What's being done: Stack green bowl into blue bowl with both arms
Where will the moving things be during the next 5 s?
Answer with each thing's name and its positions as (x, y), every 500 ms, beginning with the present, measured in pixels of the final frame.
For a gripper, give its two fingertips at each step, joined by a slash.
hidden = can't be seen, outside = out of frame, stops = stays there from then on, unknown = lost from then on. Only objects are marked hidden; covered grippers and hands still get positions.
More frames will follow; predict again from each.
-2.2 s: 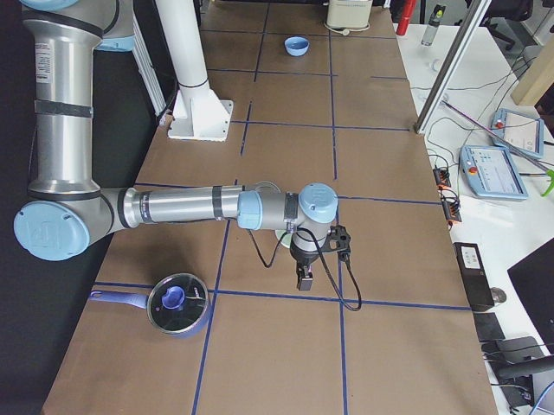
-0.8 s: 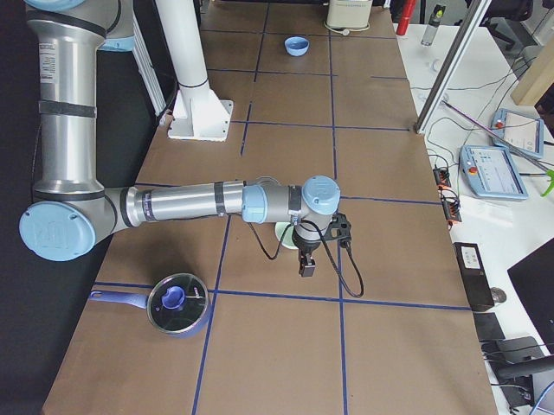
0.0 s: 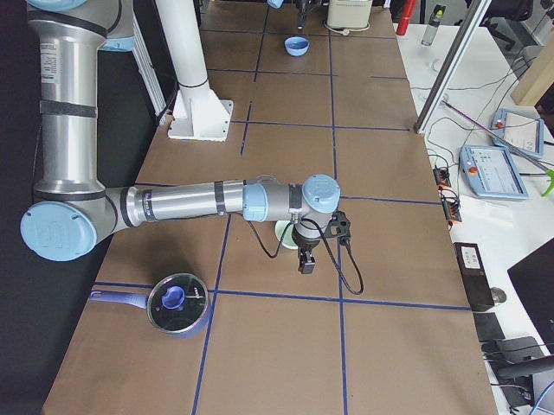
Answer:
blue bowl: (296, 46) (301, 48) (306, 51) (309, 59) (303, 84) (297, 110) (295, 118) stops
robot's left gripper: (296, 38)/(293, 43) (293, 48)/(292, 53) (294, 53)/(294, 54) (307, 62)/(307, 62) (298, 100)/(298, 101) (292, 117)/(292, 118) (297, 105)/(297, 110) (314, 51)/(310, 60) (320, 7)/(315, 13) (307, 0)/(303, 6) outside/(303, 5)
robot's right gripper: (297, 241)/(302, 269) (297, 242)/(301, 269) (296, 242)/(301, 270) (296, 242)/(301, 270) (296, 241)/(301, 269) (295, 239)/(300, 267) (299, 235)/(304, 263) (304, 216)/(308, 243) (303, 210)/(304, 236) (295, 222)/(294, 248) (295, 233)/(293, 255)

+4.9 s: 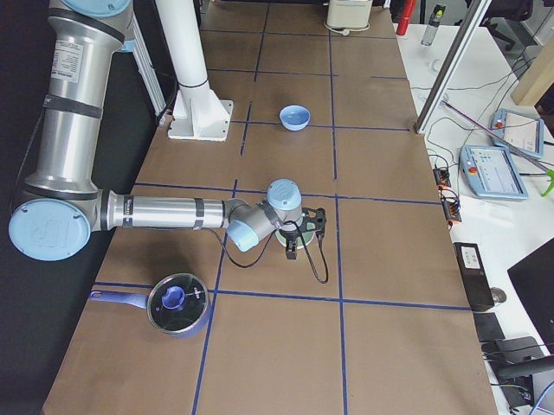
green bowl: (294, 231) (294, 231) (296, 217) (302, 175) (308, 133) (307, 114) (301, 115) (295, 115) stops
robot's right gripper: (295, 231)/(294, 255) (293, 239)/(292, 255) (295, 242)/(295, 245) (310, 205)/(310, 206) (311, 141)/(310, 142) (297, 115)/(297, 116) (291, 120)/(290, 120) (289, 120)/(288, 122) (311, 119)/(305, 133) (333, 162)/(335, 181) (317, 231)/(324, 257)

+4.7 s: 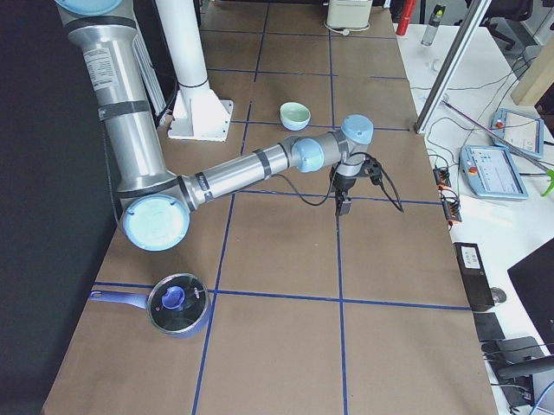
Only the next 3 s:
robot's right gripper: (332, 192)/(338, 213) (301, 253)/(306, 280) (286, 266)/(289, 295) (282, 268)/(285, 298) (281, 270)/(283, 300) stops

